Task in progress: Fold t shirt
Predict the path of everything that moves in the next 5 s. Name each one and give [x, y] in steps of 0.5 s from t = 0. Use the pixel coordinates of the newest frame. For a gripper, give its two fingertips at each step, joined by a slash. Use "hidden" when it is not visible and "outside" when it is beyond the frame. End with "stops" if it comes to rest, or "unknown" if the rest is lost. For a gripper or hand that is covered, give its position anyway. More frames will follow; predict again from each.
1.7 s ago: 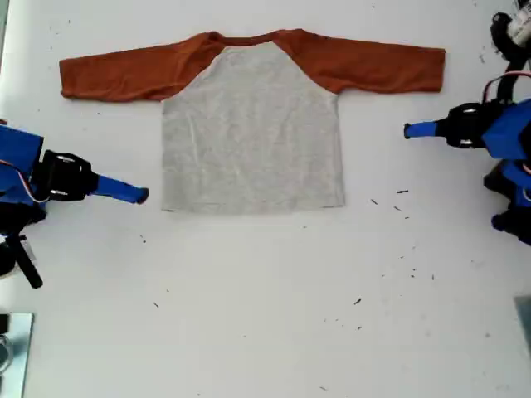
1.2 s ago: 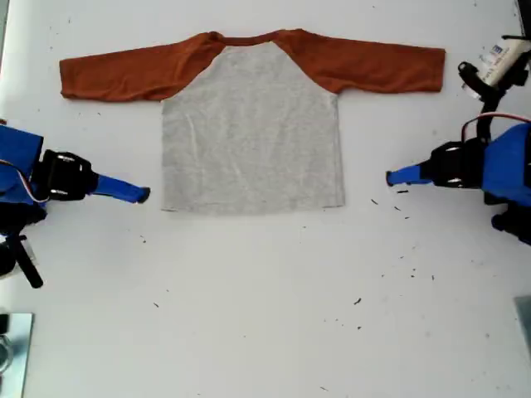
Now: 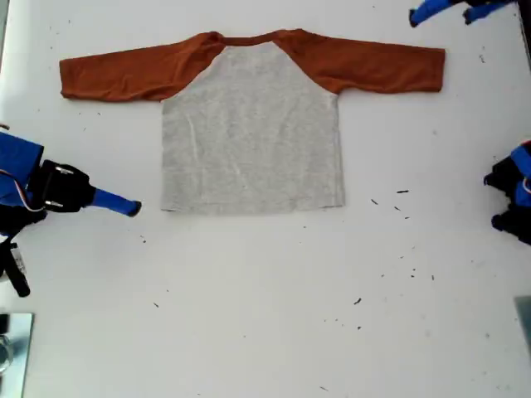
gray and rust long-sleeve shirt: [252, 112] [253, 111] [263, 110] [246, 120] [242, 123] stops
robot's left gripper: [135, 213]/[135, 213] [135, 213]/[135, 213] [135, 213]/[135, 213] [135, 213]/[135, 213] [136, 212]/[137, 212] [138, 207]/[138, 207] [127, 197]/[127, 197] [79, 70]/[94, 50] [54, 51]/[73, 21] [95, 95]/[110, 83] [96, 46]/[97, 46]
robot's right gripper: [472, 9]/[429, 11] [458, 56]/[433, 58] [451, 39]/[447, 40] [289, 81]/[286, 83] [287, 116]/[273, 122] [406, 151]/[402, 152] [408, 156]/[405, 156] [406, 161]/[404, 161] stops

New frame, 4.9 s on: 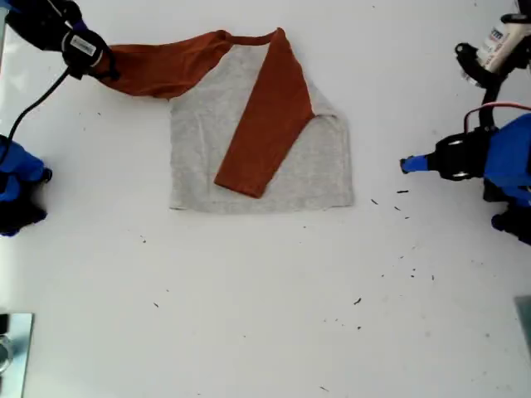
gray and rust long-sleeve shirt: [241, 124] [248, 127] [255, 131] [261, 133] [261, 133] [260, 145] [259, 163] [258, 182] [247, 210] stops
robot's left gripper: [92, 52]/[92, 51] [234, 87]/[235, 86] [229, 105]/[247, 103] [133, 164]/[133, 164] [154, 163]/[164, 162] [172, 193]/[199, 192] [191, 199]/[195, 199] [190, 245]/[191, 246] [184, 278]/[185, 278] [187, 274]/[188, 274] [188, 272]/[188, 273]
robot's right gripper: [409, 163]/[406, 164] [409, 163]/[406, 164] [409, 162]/[406, 162] [409, 164]/[407, 164] [402, 147]/[389, 149] [365, 170]/[331, 179] [342, 179]/[334, 181] [375, 201]/[372, 202] [373, 218]/[370, 220] [374, 216]/[341, 227] [351, 249]/[324, 259]

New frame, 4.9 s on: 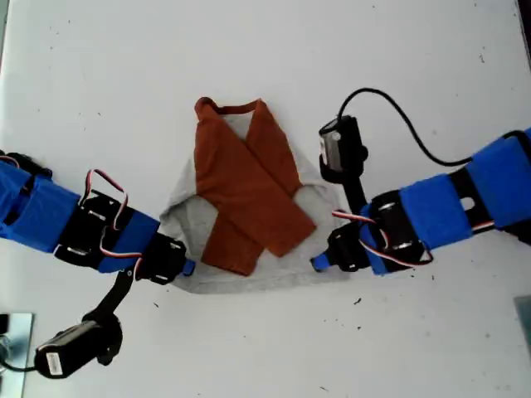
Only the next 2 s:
gray and rust long-sleeve shirt: [248, 210] [254, 220] [258, 219] [250, 148] [249, 97]
robot's left gripper: [188, 272]/[188, 273] [190, 274]/[191, 274] [198, 301]/[199, 302] [190, 131]/[194, 131] [145, 120]/[161, 110]
robot's right gripper: [352, 247]/[323, 257] [340, 258]/[337, 259] [342, 266]/[339, 268] [330, 81]/[323, 80] [394, 82]/[370, 77]

